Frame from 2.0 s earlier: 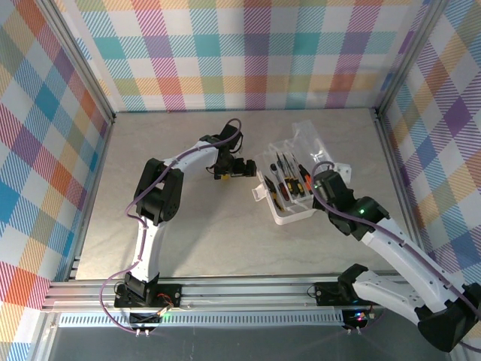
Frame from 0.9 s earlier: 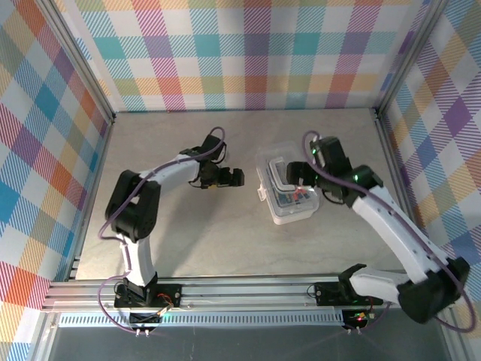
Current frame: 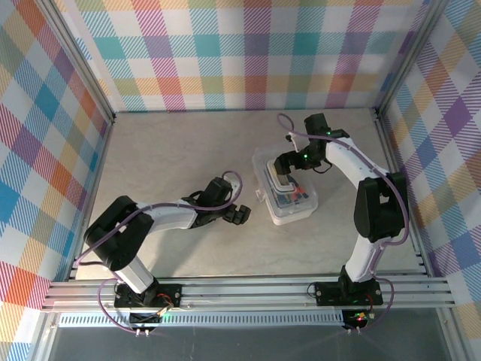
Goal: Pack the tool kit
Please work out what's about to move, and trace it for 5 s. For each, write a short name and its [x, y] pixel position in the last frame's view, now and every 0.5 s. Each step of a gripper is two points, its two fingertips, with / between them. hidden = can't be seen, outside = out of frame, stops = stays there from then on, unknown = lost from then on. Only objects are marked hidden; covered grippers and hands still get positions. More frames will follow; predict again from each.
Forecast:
clear plastic toolbox with hinged lid: [285, 184] [274, 189] stops
robot's left gripper: [225, 200]/[246, 211] [230, 197]/[251, 209] [231, 197]/[252, 210] [232, 198]/[252, 211] [234, 200]/[254, 215] [238, 205]/[257, 221] [236, 204]/[257, 217] [230, 198]/[252, 208] [223, 199]/[246, 209] [217, 188]/[241, 198] [221, 199]/[243, 213]
robot's right gripper: [277, 171]/[298, 166] [265, 177]/[285, 169] stops

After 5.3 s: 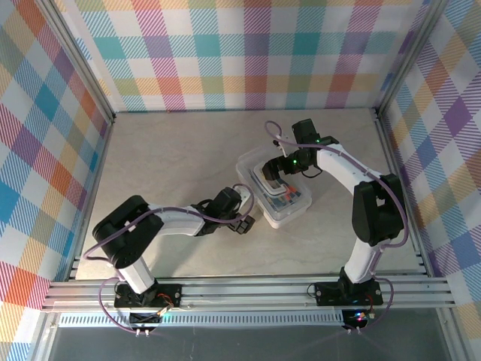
robot's left gripper: [230, 204]/[249, 219] [231, 198]/[252, 211] [227, 196]/[249, 209] [223, 188]/[247, 200] [222, 185]/[246, 197] [223, 184]/[246, 196] [224, 185]/[247, 197] [224, 190]/[247, 201] [146, 157]/[176, 152] [137, 194]/[164, 187] [149, 184]/[174, 180]
robot's right gripper: [266, 176]/[285, 169] [266, 176]/[285, 169] [265, 176]/[285, 169] [265, 176]/[284, 169] [265, 176]/[284, 169] [265, 176]/[284, 169] [266, 176]/[284, 169] [266, 175]/[285, 168] [323, 125]/[349, 124] [322, 178]/[347, 180] [316, 179]/[340, 179]

